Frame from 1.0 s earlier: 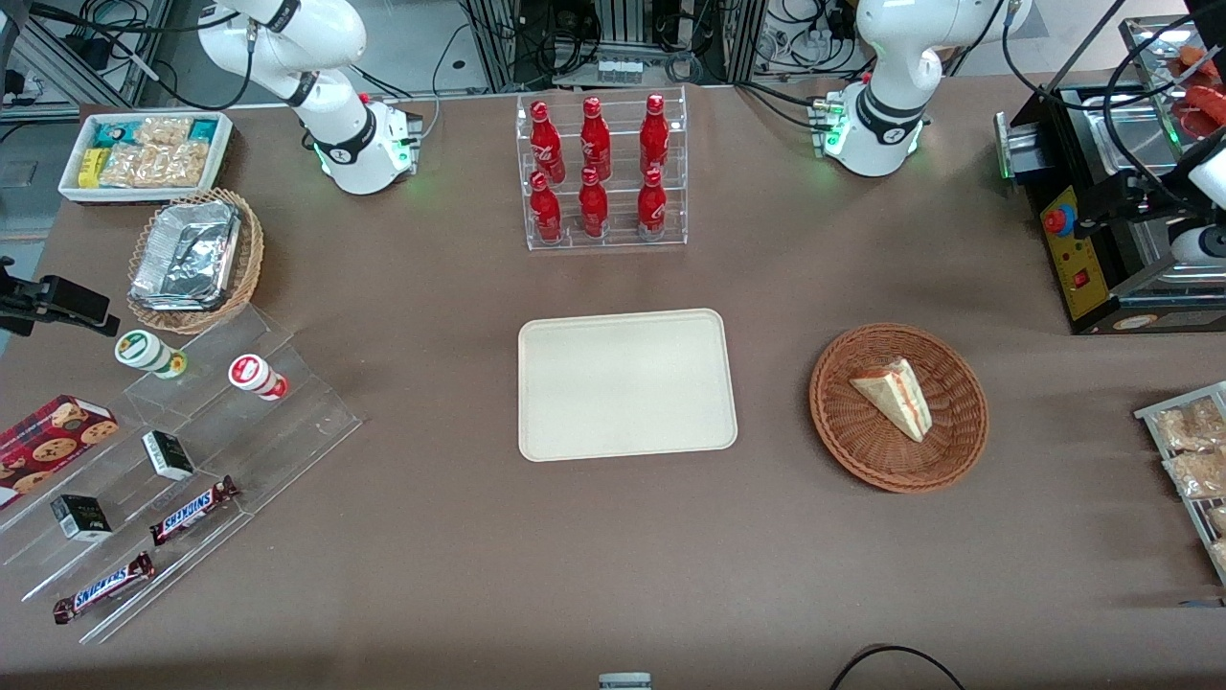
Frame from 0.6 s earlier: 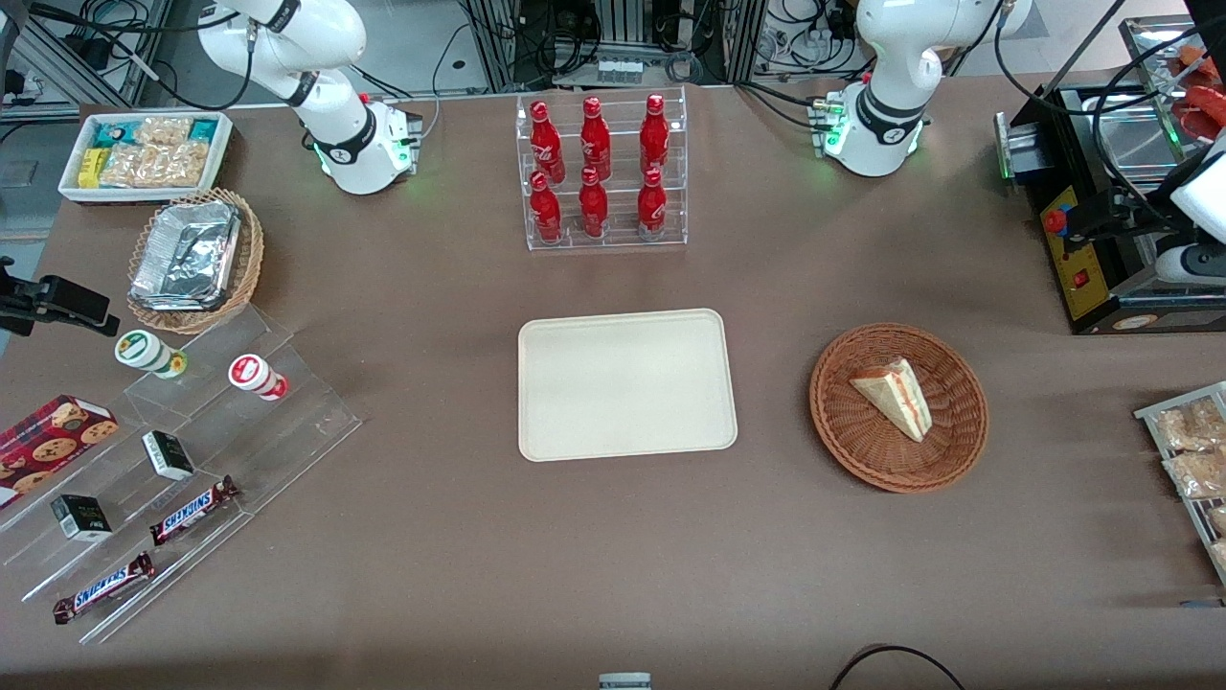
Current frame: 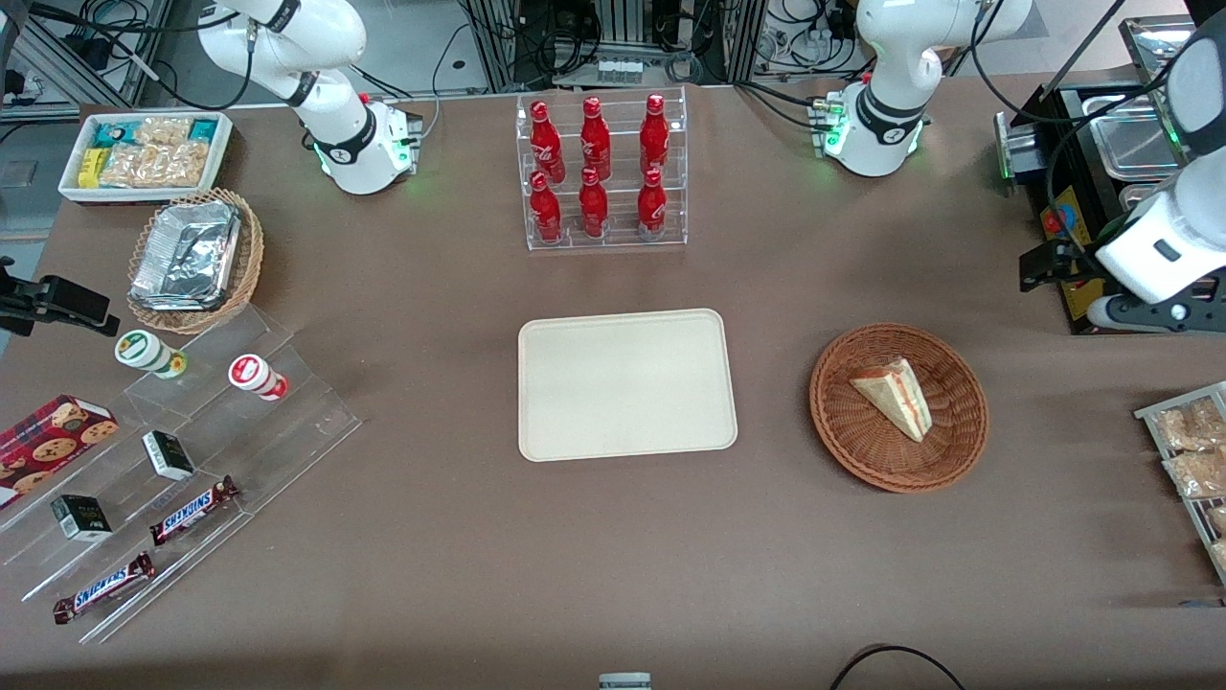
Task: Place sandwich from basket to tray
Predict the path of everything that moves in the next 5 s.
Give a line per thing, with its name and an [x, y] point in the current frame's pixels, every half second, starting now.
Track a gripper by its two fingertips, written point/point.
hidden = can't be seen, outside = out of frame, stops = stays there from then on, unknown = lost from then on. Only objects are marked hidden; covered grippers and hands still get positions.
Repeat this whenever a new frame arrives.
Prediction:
triangular sandwich: [895, 397] [895, 397] [895, 397] [895, 397] [895, 397] [895, 397] [895, 397] [895, 397] [895, 397] [887, 392] [843, 366]
gripper: [1025, 285]/[1101, 291] [980, 312]/[1045, 310] [977, 339]/[1027, 309] [941, 339]/[982, 302] [914, 347]/[953, 309] [898, 380]/[931, 342] [879, 388]/[909, 349] [877, 398]/[906, 359] [878, 398]/[900, 367] [884, 384]/[894, 371] [845, 347]/[852, 341]

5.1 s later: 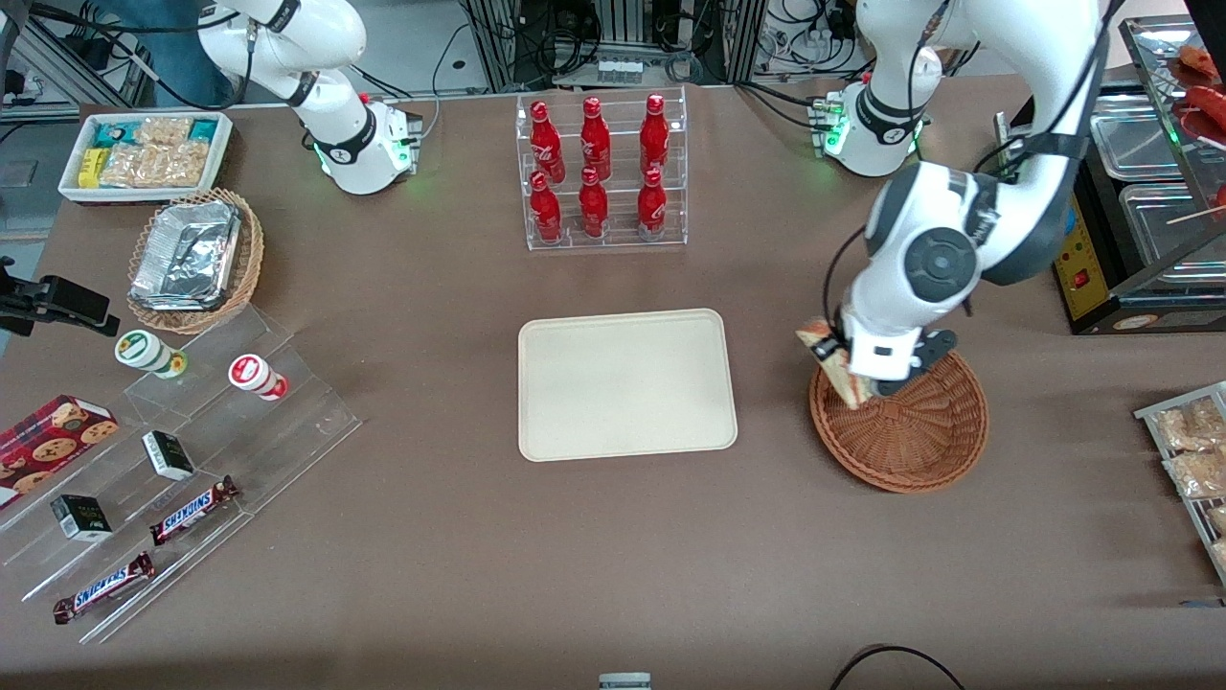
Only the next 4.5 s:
triangular sandwich: [837, 362] [722, 355] [635, 378] [629, 384] stops
gripper: [829, 343]/[837, 338] [715, 321]/[723, 318] [631, 343]/[640, 342] [621, 362]/[629, 360] [621, 365]/[631, 362] [602, 369]/[646, 355] [603, 330]/[662, 313] [698, 339]/[762, 323] [804, 322]/[871, 316] [940, 268]/[1014, 276]

